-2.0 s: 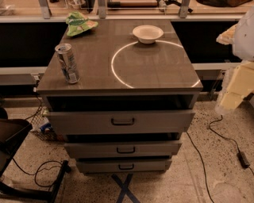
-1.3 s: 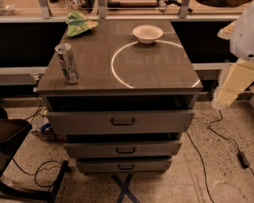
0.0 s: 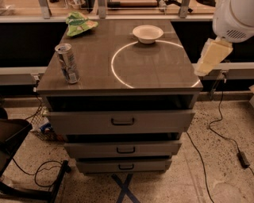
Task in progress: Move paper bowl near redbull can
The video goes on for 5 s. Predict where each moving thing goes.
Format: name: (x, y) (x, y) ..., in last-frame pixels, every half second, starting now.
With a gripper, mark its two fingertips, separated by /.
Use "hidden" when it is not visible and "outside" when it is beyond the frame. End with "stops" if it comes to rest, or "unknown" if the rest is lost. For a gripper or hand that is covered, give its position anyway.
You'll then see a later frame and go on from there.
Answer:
robot gripper with yellow fingers: (198, 74)/(216, 3) (187, 64)/(203, 1) (172, 50)/(187, 0) (164, 42)/(178, 0) (160, 40)/(173, 0) (162, 40)/(172, 0) (163, 42)/(169, 0) (165, 44)/(167, 0) (163, 44)/(165, 0) (157, 46)/(162, 1) (154, 49)/(160, 6)

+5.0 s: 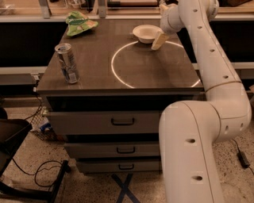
white paper bowl: (148, 34) (148, 34) (148, 32) (150, 30) (150, 26) (151, 21) (151, 17) (152, 9) (150, 7) (146, 8) (143, 5)
robot gripper with yellow fingers: (154, 49)/(160, 6) (153, 43)/(156, 16) (153, 39)/(154, 23) (152, 36)/(153, 30) (153, 32)/(153, 29) (154, 27)/(154, 24) (155, 22)/(155, 19) (158, 15)/(158, 11) (158, 12)/(157, 8) (155, 11)/(154, 7) (153, 9)/(152, 4)

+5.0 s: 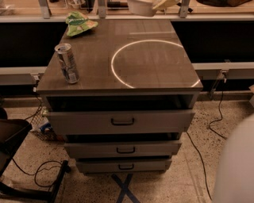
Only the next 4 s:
white paper bowl: (143, 5) (139, 13) (130, 25) (121, 45) (111, 65) (103, 69) (101, 70) (100, 71) (100, 75)
robot gripper with yellow fingers: (153, 9)/(152, 4) (149, 16)/(148, 11) (140, 27)/(139, 22) (131, 48)/(130, 44) (120, 68)/(119, 63) (113, 72)/(111, 68) (110, 74)/(109, 69) (111, 77)/(108, 67) (112, 85)/(105, 62)

